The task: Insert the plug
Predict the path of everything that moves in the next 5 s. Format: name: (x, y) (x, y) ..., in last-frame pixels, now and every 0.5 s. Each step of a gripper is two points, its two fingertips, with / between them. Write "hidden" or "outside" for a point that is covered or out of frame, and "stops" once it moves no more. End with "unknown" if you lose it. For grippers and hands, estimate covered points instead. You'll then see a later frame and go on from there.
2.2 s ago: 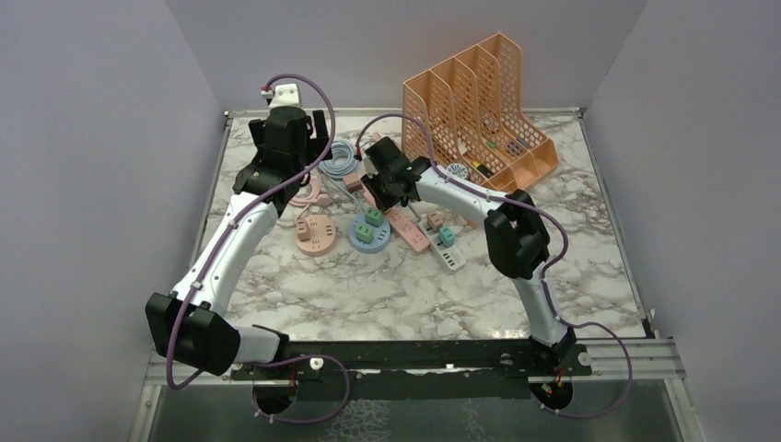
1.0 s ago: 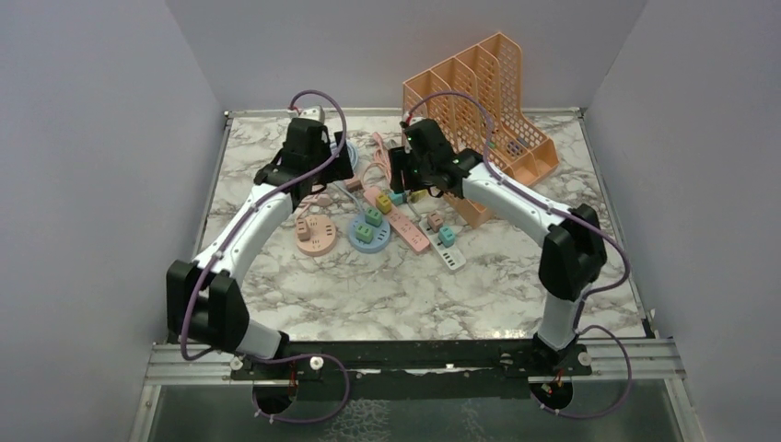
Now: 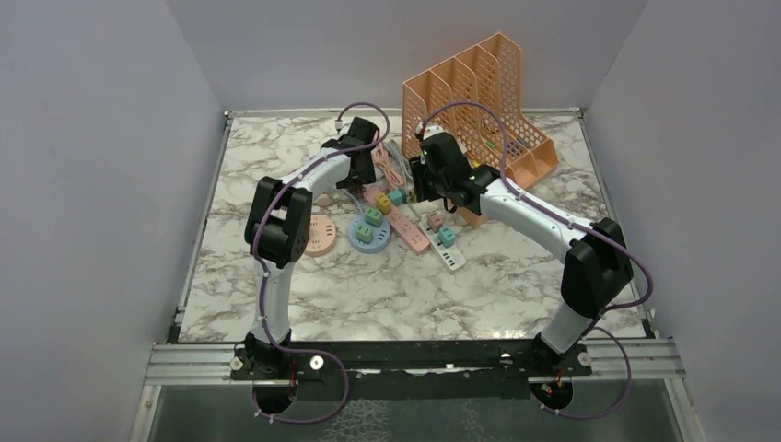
robot's left gripper: (347, 186)/(365, 182) (346, 186)/(361, 183) (348, 185)/(361, 184) (378, 186)/(390, 190) (390, 214)/(398, 225) (395, 213)/(401, 226) (364, 192)/(392, 208) (324, 165)/(359, 162) (315, 158)/(350, 152) (309, 142)/(344, 137) (310, 142)/(346, 139)
robot's right gripper: (416, 190)/(428, 186) (416, 190)/(428, 186) (415, 190)/(428, 187) (413, 198)/(430, 198) (396, 208)/(416, 210) (397, 216)/(404, 216) (402, 202)/(409, 199) (404, 203)/(411, 198) (401, 207)/(407, 201) (398, 211)/(404, 206) (393, 216)/(399, 211)

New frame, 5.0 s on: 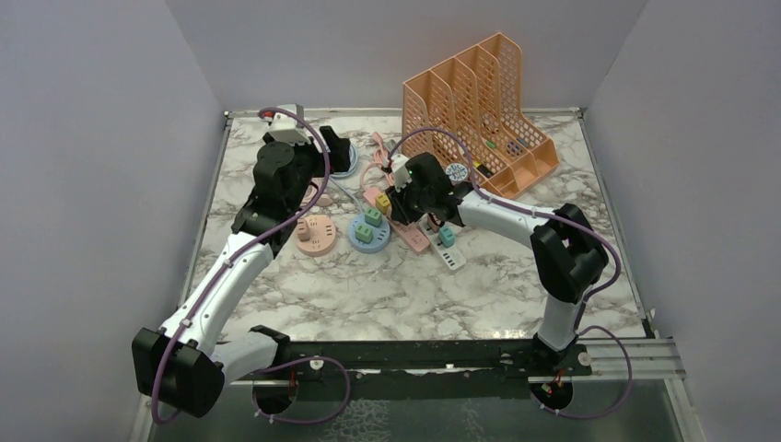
robot's left gripper: (310, 142)/(346, 139) (309, 141)/(346, 140) (293, 124)/(335, 124) (289, 122)/(332, 122) (289, 122)/(332, 122) (294, 117)/(336, 119) (298, 119)/(339, 120) (309, 126)/(348, 125) (320, 130)/(357, 129) (320, 136)/(357, 135) (320, 150)/(356, 150)
robot's right gripper: (393, 216)/(399, 211) (394, 213)/(399, 208) (392, 214)/(398, 209) (390, 218)/(396, 212) (388, 220)/(394, 215) (380, 210)/(396, 201) (398, 172)/(414, 168) (411, 185)/(428, 185) (415, 192)/(428, 193) (415, 195)/(434, 197) (421, 193)/(437, 194)

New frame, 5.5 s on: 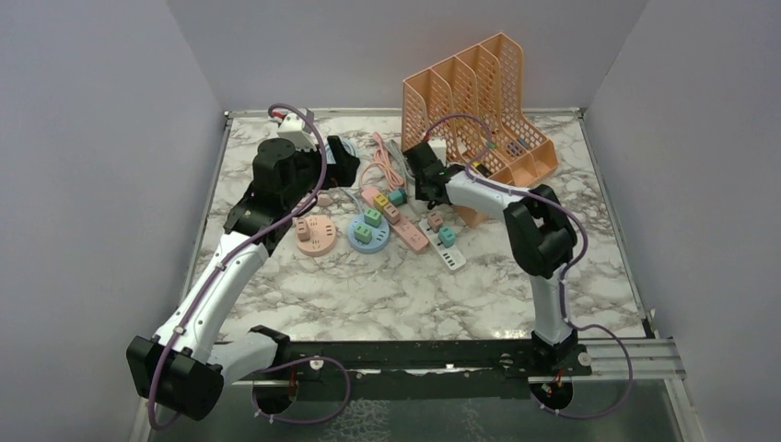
yellow plug: hidden (403, 156) (395, 153) (394, 156) (394, 161) (391, 176) (404, 199) (408, 208) hidden (420, 216) hidden
robot's left gripper: (324, 159)/(358, 159) (344, 166)/(371, 162) (382, 165)/(398, 160) (393, 162)/(406, 159) (397, 164)/(407, 163) (389, 173)/(401, 182) (410, 194)/(415, 211) (414, 208)/(417, 225) (412, 215)/(416, 234) (366, 203)/(389, 224) (336, 187)/(368, 193)
robot's right gripper: (425, 191)/(435, 191) (399, 167)/(408, 164) (393, 167)/(397, 161) (392, 172)/(395, 164) (391, 177)/(395, 169) (407, 200)/(419, 186) (409, 197)/(422, 186) (408, 214)/(419, 205) (404, 222)/(409, 217) (416, 213)/(423, 209) (407, 220)/(414, 215)

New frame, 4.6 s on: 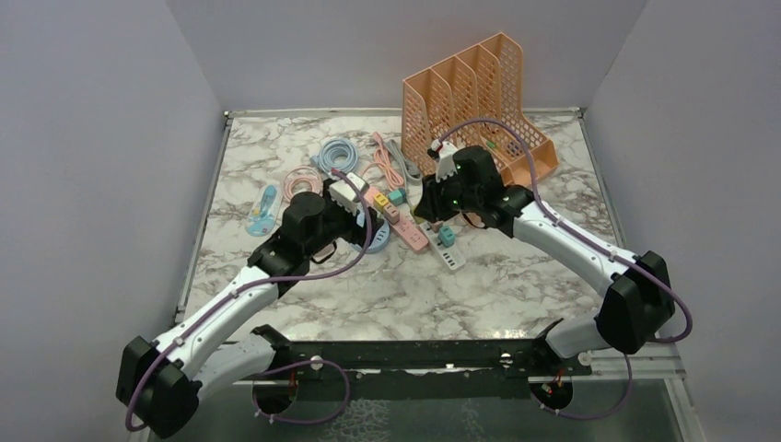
yellow plug: (420, 216) hidden (404, 219) hidden hidden hidden hidden hidden (403, 223) (403, 223) hidden
robot's left gripper: (359, 201)/(384, 220) (337, 188)/(368, 194) (331, 184)/(366, 186) (327, 182)/(362, 182) (328, 182)/(363, 183) (328, 182)/(363, 183) (323, 180)/(359, 181) (321, 179)/(357, 180) stops
robot's right gripper: (416, 212)/(423, 208) (406, 220)/(413, 214) (402, 222)/(408, 216) (401, 222)/(407, 217) (402, 221)/(408, 216) (400, 221)/(406, 216) (398, 224)/(404, 218) (398, 222)/(408, 215) (397, 221)/(411, 211) (403, 227)/(409, 222) (404, 232)/(410, 227)

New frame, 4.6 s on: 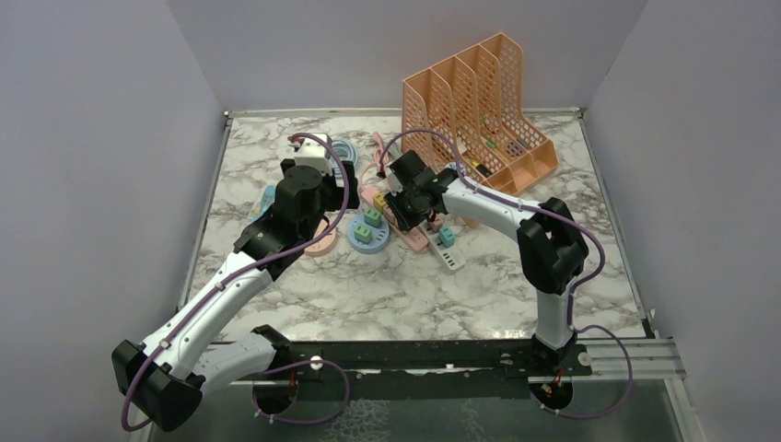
robot's left gripper: (318, 177)/(355, 179) (317, 176)/(354, 178) (315, 167)/(353, 169) (322, 171)/(358, 171) (326, 178)/(361, 174) (330, 174)/(364, 170) (331, 173)/(365, 170) (327, 173)/(361, 170) (343, 178)/(376, 177) (369, 213)/(394, 215) (387, 215)/(404, 217)
robot's right gripper: (403, 228)/(409, 223) (403, 232)/(410, 227) (396, 215)/(416, 206) (398, 175)/(418, 174) (396, 184)/(416, 189) (396, 190)/(411, 195) (390, 194)/(409, 199) (391, 193)/(407, 197) (403, 183)/(418, 186) (399, 206)/(411, 215) (396, 201)/(405, 214)

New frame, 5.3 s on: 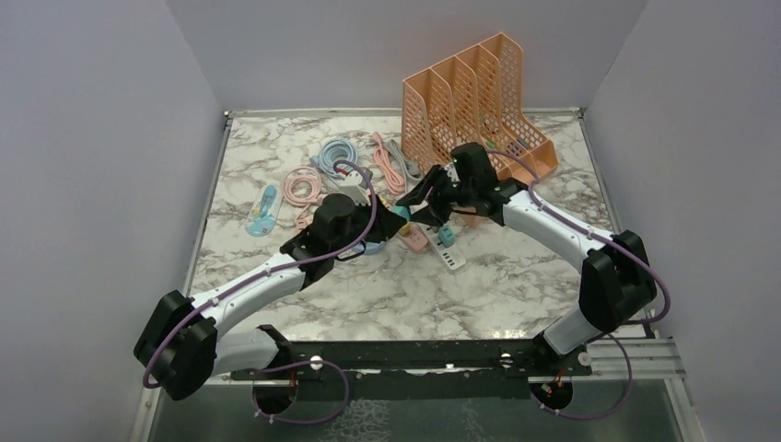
teal plug: (402, 212) (403, 202) (408, 188) (414, 172) (404, 197) (384, 252) (368, 299) (365, 313) (365, 313) (366, 310) (369, 300)
robot's left gripper: (399, 218)/(404, 219) (398, 215)/(403, 215) (411, 189)/(414, 187) (412, 183)/(414, 181) (410, 181)/(412, 180) (399, 196)/(411, 193) (362, 235)/(384, 231) (341, 276)/(368, 271) (346, 310)/(375, 296) (362, 318)/(377, 310) (376, 288)/(386, 285)
robot's right gripper: (398, 205)/(408, 218) (407, 215)/(424, 220) (417, 199)/(422, 202) (419, 183)/(419, 185) (417, 178)/(416, 180) (415, 191)/(416, 190) (414, 226)/(420, 225) (407, 252)/(419, 248) (415, 246)/(429, 245) (429, 247)/(442, 247) (431, 246)/(444, 244)

